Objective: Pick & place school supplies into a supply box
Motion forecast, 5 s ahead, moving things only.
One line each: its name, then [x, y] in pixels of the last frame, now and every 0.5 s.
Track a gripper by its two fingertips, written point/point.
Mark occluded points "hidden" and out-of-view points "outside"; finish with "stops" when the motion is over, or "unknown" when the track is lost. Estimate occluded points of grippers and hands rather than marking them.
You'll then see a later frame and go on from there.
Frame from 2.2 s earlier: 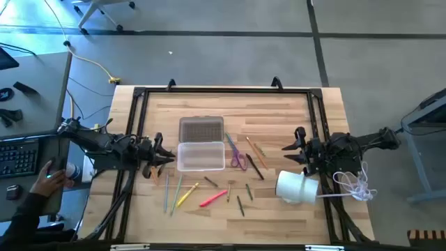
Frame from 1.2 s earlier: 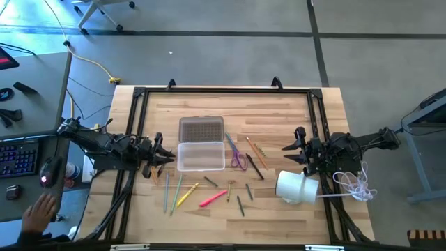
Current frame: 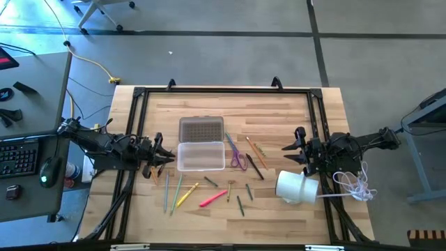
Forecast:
robot's right gripper: [283, 156]/[282, 150] [283, 156]/[282, 150] [283, 156]/[282, 150] [283, 156]/[282, 150] [283, 156]/[282, 150] [283, 157]/[282, 151] [286, 159]/[284, 154] [289, 156]/[288, 151] [296, 150]/[294, 144] stops

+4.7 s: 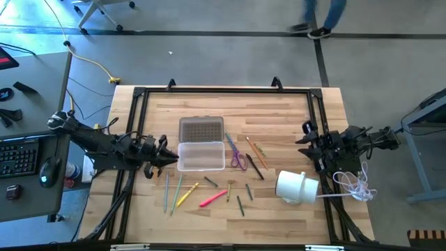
robot's left gripper: [180, 158]/[178, 162] [182, 152]/[181, 156] [183, 146]/[182, 150] [171, 116]/[173, 119] stops
robot's right gripper: [298, 149]/[296, 143] [293, 134]/[293, 129] [282, 127]/[283, 122] [269, 121]/[272, 117] [255, 136]/[258, 133] [255, 146]/[257, 143] [257, 147]/[260, 143] [260, 147]/[261, 145] [249, 139]/[249, 139] [212, 152]/[212, 151] [210, 158]/[210, 157]

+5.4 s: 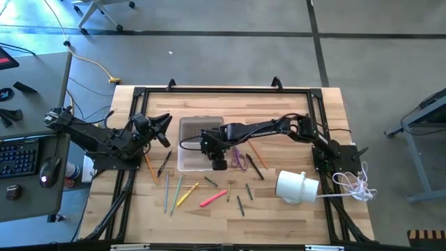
orange pencil: [256, 153] [256, 153] [256, 153] [258, 153] [252, 145] [221, 149] [208, 154] [204, 157] stops
robot's right gripper: [213, 157]/[212, 152] [245, 144]/[246, 138] [255, 149]/[257, 145] [252, 148]/[254, 144] [249, 144]/[249, 144] [209, 148]/[209, 148] [197, 153]/[197, 153] [201, 156]/[201, 156] [203, 156]/[203, 151] [220, 149]/[220, 143] [245, 153]/[246, 147]

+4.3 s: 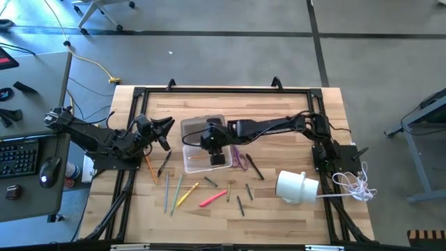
clear plastic supply box: [206, 144] [206, 144] [206, 144] [206, 144] [206, 144] [206, 144] [203, 145] [195, 149] [188, 153] [183, 155] [184, 155]
olive crayon: [219, 165] [219, 165] [219, 165] [219, 165] [219, 165] [219, 165] [216, 166] [210, 170] [203, 174] [199, 176] [199, 176]
orange pencil: [206, 157] [206, 157] [206, 157] [206, 157] [206, 157] [206, 157] [203, 159] [196, 164] [189, 169] [186, 172] [186, 172]
purple-handled scissors: [237, 153] hidden hidden hidden hidden hidden hidden hidden hidden [195, 162] [194, 163]
robot's right gripper: [207, 148]/[206, 141] [237, 151]/[238, 146] [245, 156]/[246, 150] [241, 156]/[243, 151] [244, 156]/[245, 150] [245, 150]/[246, 145] [249, 157]/[251, 152] [246, 151]/[246, 150] [222, 134]/[223, 134] [204, 161]/[204, 161] [202, 158]/[202, 158]

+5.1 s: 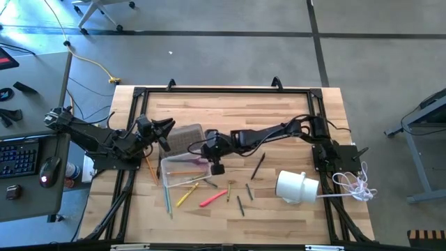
clear plastic supply box: [184, 155] [184, 155] [185, 154] [187, 155] [190, 155] [192, 156] [193, 155] [203, 150] [210, 145] stops
olive crayon: [199, 176] [200, 176] [201, 175] [204, 175] [207, 175] [209, 176] [211, 174] [220, 169] [224, 165] stops
orange pencil: [186, 172] [188, 174] [189, 175] [190, 176] [193, 177] [194, 178] [197, 177] [206, 171] [210, 166] stops
purple-handled scissors: [194, 163] [194, 164] [195, 166] [196, 166] [199, 168] [201, 170] [202, 169] [208, 163] [214, 159] stops
robot's left gripper: [173, 119]/[176, 122] [173, 119]/[176, 122] [173, 119]/[176, 122] [173, 119]/[176, 122] [173, 119]/[176, 122] [173, 119]/[176, 122] [174, 120]/[177, 123] [180, 136]/[181, 138] [175, 153]/[177, 155] [155, 163]/[159, 164] [157, 161]/[161, 162]
robot's right gripper: [202, 158]/[202, 157] [201, 159]/[200, 154] [206, 159]/[206, 154] [210, 171]/[209, 166] [216, 169]/[215, 164] [209, 166]/[207, 161] [212, 159]/[211, 157] [227, 150]/[227, 150] [224, 150]/[224, 150] [218, 146]/[218, 146] [233, 131]/[233, 131]

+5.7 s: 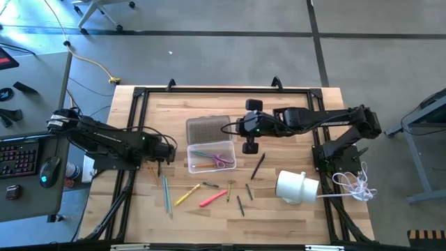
black and grey pen: [160, 164] [170, 158] [188, 151] [203, 146] [206, 148] [208, 149] stops
robot's left gripper: [158, 157]/[162, 158] [167, 154]/[168, 154] [194, 145]/[195, 146] [214, 149]/[214, 150] [215, 148]/[215, 152] [206, 139]/[207, 147] [184, 144]/[186, 148] [147, 167]/[152, 168] [145, 172]/[154, 173] [154, 171]/[158, 172] [166, 164]/[170, 166]
robot's right gripper: [237, 126]/[237, 126] [246, 137]/[246, 137] [246, 149]/[246, 148] [244, 147]/[244, 147] [246, 148]/[246, 148] [246, 148]/[246, 148] [247, 147]/[247, 147] [247, 146]/[247, 145] stops

